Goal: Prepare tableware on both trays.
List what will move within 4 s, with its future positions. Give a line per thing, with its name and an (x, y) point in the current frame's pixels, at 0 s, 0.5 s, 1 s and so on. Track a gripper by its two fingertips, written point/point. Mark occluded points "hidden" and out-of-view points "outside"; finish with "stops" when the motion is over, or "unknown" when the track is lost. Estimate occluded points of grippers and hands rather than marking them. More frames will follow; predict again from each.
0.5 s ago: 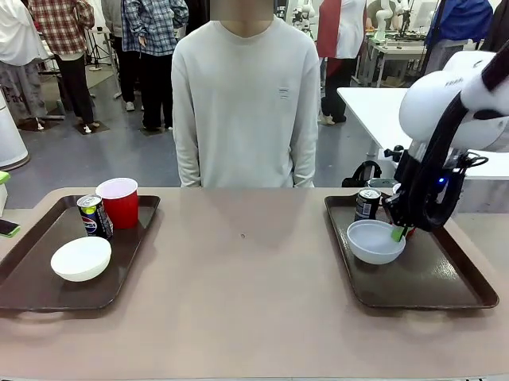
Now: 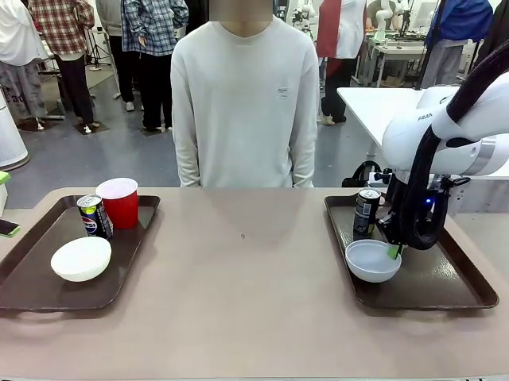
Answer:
robot's right gripper: (396, 258)/(392, 258) (408, 250)/(387, 251) (431, 238)/(401, 241) (444, 235)/(409, 240) (442, 236)/(408, 241) (446, 249)/(412, 244) (496, 259)/(486, 217) (501, 241)/(503, 194) (507, 242)/outside

